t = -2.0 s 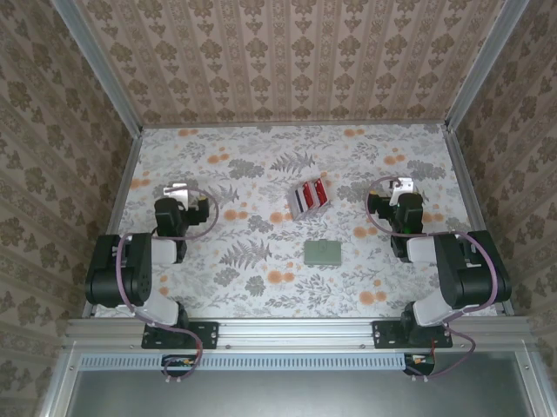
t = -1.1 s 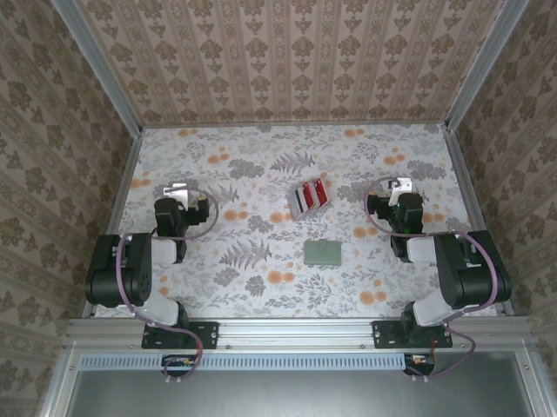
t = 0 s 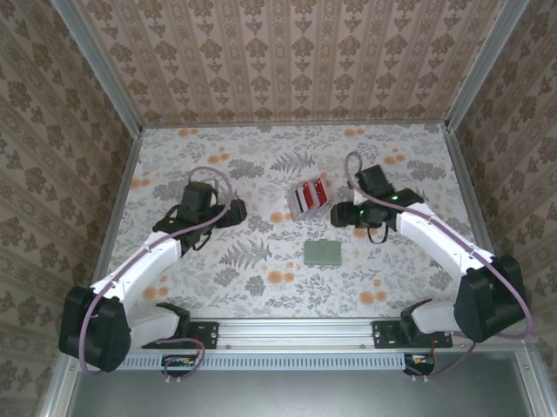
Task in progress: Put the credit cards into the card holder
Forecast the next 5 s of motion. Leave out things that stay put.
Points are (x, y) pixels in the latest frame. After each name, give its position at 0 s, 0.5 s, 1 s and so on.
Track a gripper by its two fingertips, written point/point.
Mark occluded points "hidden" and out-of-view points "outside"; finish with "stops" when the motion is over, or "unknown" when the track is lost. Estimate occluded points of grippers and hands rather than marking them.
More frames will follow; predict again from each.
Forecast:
green card holder wallet: (323, 253) (323, 253) (321, 233) (319, 211) (315, 189) (300, 175) (309, 176) (310, 181) (300, 187) (291, 192) (291, 187)
robot's left gripper: (210, 213)/(239, 207) (232, 225)/(261, 222) (231, 223)/(261, 220) (239, 219)/(267, 217) (260, 197)/(283, 196) (268, 188)/(289, 193) (291, 184)/(313, 198) (291, 173)/(302, 179) (293, 184)/(294, 185) (285, 190)/(286, 190) (283, 204)/(284, 204)
robot's right gripper: (335, 218)/(356, 219) (317, 247)/(332, 244) (322, 244)/(323, 244) (316, 217)/(317, 217) (310, 175)/(311, 175) (306, 161)/(306, 161) (307, 159)/(307, 159) (308, 165)/(308, 165) (317, 162)/(329, 167) (310, 189)/(326, 181) (297, 201)/(302, 197)

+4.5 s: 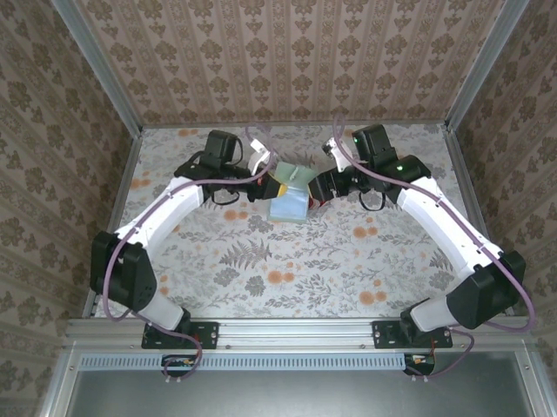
green card holder wallet: (292, 192) (291, 187) (290, 182) (289, 176) (285, 169) (264, 175) (257, 242) (261, 242) (266, 238) (265, 236) (268, 235)
robot's left gripper: (285, 189)/(285, 189) (283, 204)/(284, 204) (241, 185)/(251, 185) (252, 182)/(257, 179) (262, 176)/(262, 176) (241, 174)/(241, 174) (241, 227)/(241, 227) (247, 224)/(247, 224) (247, 230)/(247, 230) (250, 224)/(253, 222) (254, 222)/(260, 219)
robot's right gripper: (310, 188)/(327, 180) (297, 201)/(303, 196) (306, 205)/(307, 205) (299, 178)/(300, 178) (296, 174)/(296, 174) (302, 188)/(313, 192) (280, 200)/(293, 202) (274, 231)/(282, 235) (268, 236)/(276, 238) stops

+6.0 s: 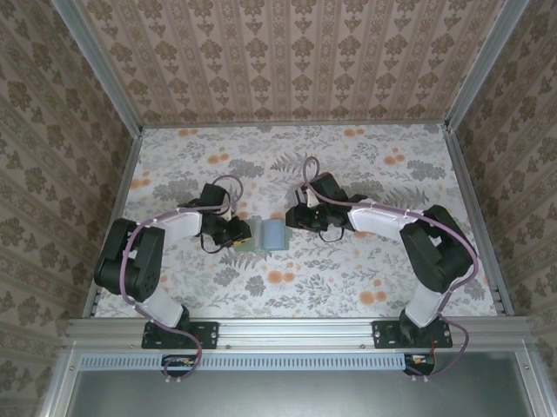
robot's right gripper: (286, 223)/(296, 225) (271, 232)/(280, 233) (269, 233)/(279, 234) (262, 234)/(272, 234) (269, 230)/(279, 230) (262, 233)/(273, 232) (249, 233)/(259, 233) (259, 220)/(269, 221) (273, 228)/(283, 228) (274, 231)/(285, 231) (268, 232)/(279, 232)

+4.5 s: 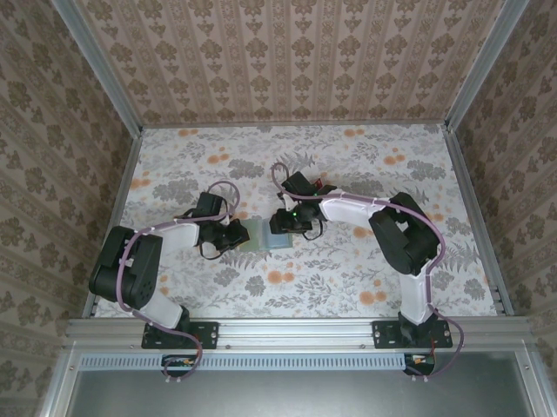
robot's left gripper: (246, 241)/(248, 239) (246, 240)/(248, 239) (247, 241)/(248, 239) (248, 241)/(249, 240) (240, 231)/(242, 230) (222, 234)/(224, 232) (220, 240)/(223, 237) (222, 219)/(226, 215) (253, 191)/(258, 188) (282, 192)/(288, 189) (289, 194)/(294, 191)
robot's right gripper: (274, 231)/(285, 231) (269, 232)/(280, 232) (260, 230)/(270, 231) (251, 227)/(260, 229) (247, 226)/(256, 229) (239, 229)/(249, 232) (239, 230)/(250, 232) (247, 221)/(258, 223) (289, 185)/(300, 188) (323, 185)/(336, 189) (313, 186)/(325, 189)

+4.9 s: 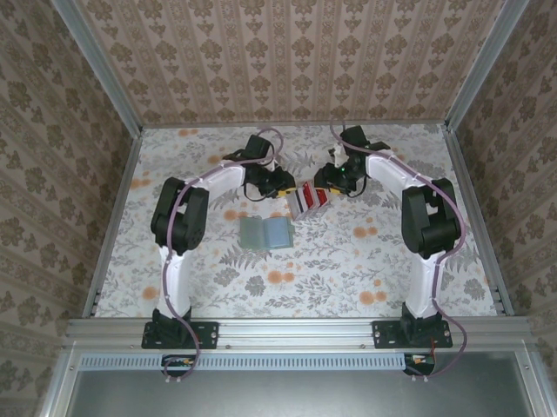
robot's right gripper: (316, 187)/(327, 191) (308, 191)/(320, 194) (309, 194)/(321, 196) (309, 195)/(322, 196) (311, 196)/(322, 197) (312, 194)/(323, 195) (315, 192)/(326, 193) (309, 197)/(321, 197) stops

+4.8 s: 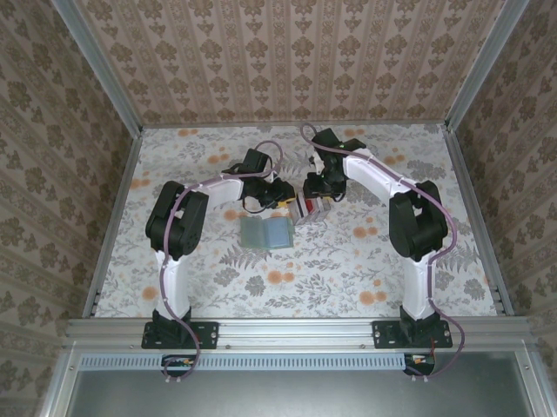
green card holder wallet: (265, 233) (265, 233) (265, 233) (265, 233) (265, 233) (265, 234) (265, 234) (264, 233) (260, 233) (254, 235) (251, 234)
credit card with magnetic stripe: (316, 199) (318, 197) (319, 194) (320, 191) (302, 206) (274, 232) (270, 233) (266, 233) (259, 233) (251, 235) (247, 233)
robot's left gripper: (289, 202)/(295, 199) (289, 202)/(295, 199) (289, 202)/(295, 199) (287, 205)/(293, 201) (268, 204)/(275, 201) (245, 234)/(252, 232) (244, 238)/(248, 237) (244, 238)/(247, 237) (244, 239)/(247, 237) (233, 240)/(235, 239) (231, 239)/(232, 238)
robot's right gripper: (309, 198)/(321, 197) (312, 195)/(320, 195) (318, 192)/(320, 192) (330, 181)/(330, 181) (308, 199)/(308, 199) (278, 230)/(278, 230) (276, 234)/(276, 234) (270, 232)/(270, 232) (268, 229)/(268, 229) (257, 235)/(257, 235) (251, 230)/(252, 230)

